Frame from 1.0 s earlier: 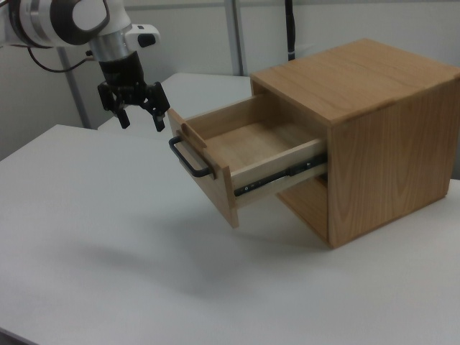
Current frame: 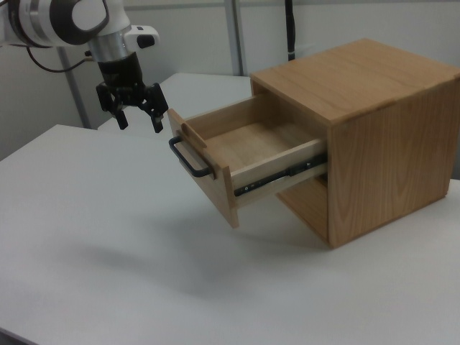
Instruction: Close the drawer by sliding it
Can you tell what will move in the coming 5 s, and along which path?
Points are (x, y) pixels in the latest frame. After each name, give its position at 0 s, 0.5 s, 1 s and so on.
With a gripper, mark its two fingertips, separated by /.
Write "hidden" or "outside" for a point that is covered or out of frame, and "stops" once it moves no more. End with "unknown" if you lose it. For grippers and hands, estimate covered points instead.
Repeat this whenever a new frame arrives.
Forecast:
wooden drawer with black handle: (246, 152) (246, 152) (246, 152) (246, 152) (246, 152) (269, 143) (294, 133) (319, 122) (325, 120) stops
gripper: (158, 131)/(126, 128) (158, 131)/(126, 128) (157, 132)/(122, 131) (153, 144)/(125, 140) (158, 162)/(154, 159) (190, 157)/(188, 156) (229, 147)/(228, 146) (270, 134)/(269, 133) (277, 134)/(275, 132) (239, 128)/(234, 123) (148, 115)/(129, 104)

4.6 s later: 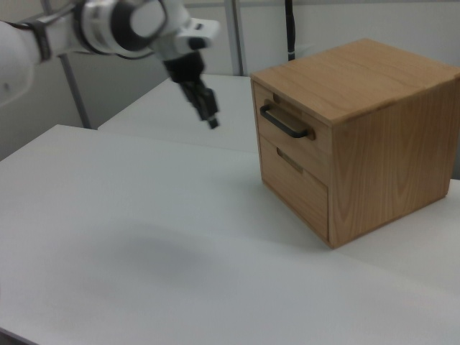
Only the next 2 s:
gripper: (217, 126)/(209, 120) (136, 114)/(116, 102) (136, 123)/(110, 115) (156, 119)/(125, 115) (154, 119)/(122, 115)

